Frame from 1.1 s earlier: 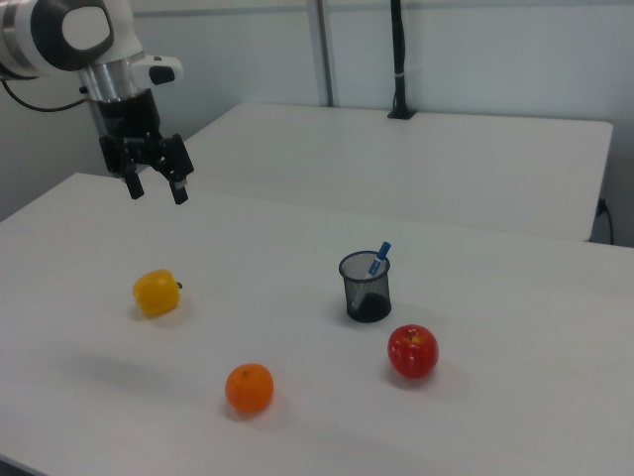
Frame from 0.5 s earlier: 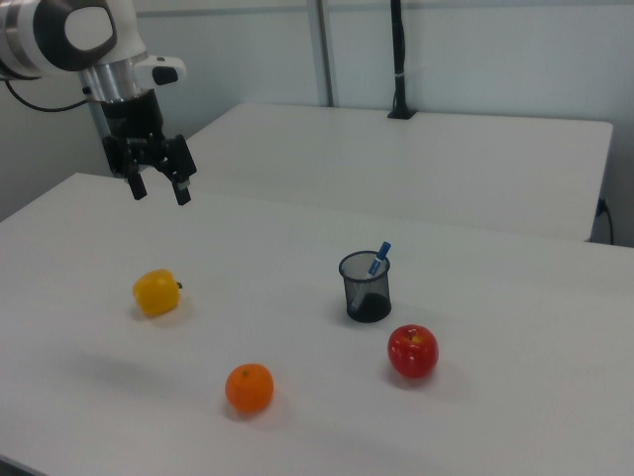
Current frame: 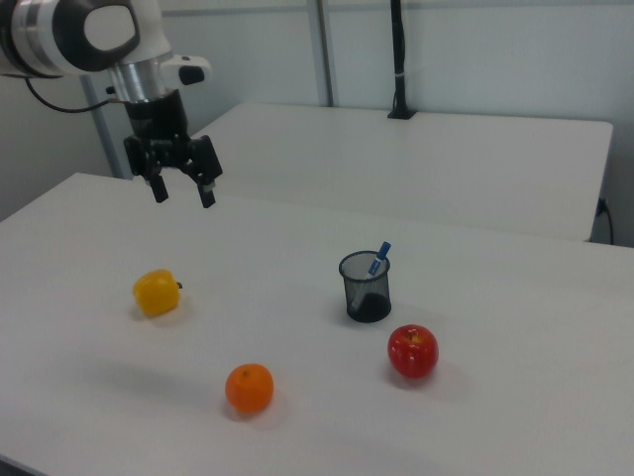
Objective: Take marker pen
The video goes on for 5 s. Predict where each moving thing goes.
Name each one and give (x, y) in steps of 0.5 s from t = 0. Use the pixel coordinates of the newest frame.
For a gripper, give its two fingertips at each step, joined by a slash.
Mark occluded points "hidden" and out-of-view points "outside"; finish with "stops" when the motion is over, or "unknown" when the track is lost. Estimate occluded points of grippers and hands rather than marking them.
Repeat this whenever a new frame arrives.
blue and white marker pen: (371, 276) (371, 276) (371, 276) (371, 276) (371, 276) (371, 276) (370, 274) (369, 272) (368, 271) (367, 238) (329, 233)
black robot gripper: (161, 200)/(209, 205) (221, 206)/(268, 213) (281, 208)/(325, 218) (325, 215)/(363, 226) (346, 228)/(377, 238) (367, 241)/(391, 250) (371, 242)/(389, 249) (373, 241)/(385, 246) (374, 241)/(381, 244) (374, 205)/(380, 208) (339, 199)/(345, 202)

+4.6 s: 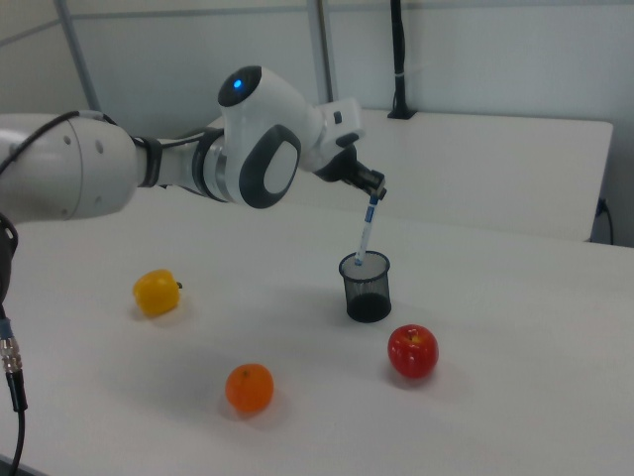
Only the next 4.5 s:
blue and white marker pen: (367, 229) (315, 235) (264, 241) (226, 256) (203, 283) (189, 306) (197, 321) (200, 327) stops
black robot gripper: (374, 194)/(380, 197) (326, 201)/(332, 204) (277, 208)/(283, 211) (241, 225)/(248, 227) (221, 254)/(229, 255) (206, 275)/(217, 276) (204, 276)/(224, 282) (192, 259)/(220, 267) (171, 227)/(208, 234) (151, 195)/(196, 201)

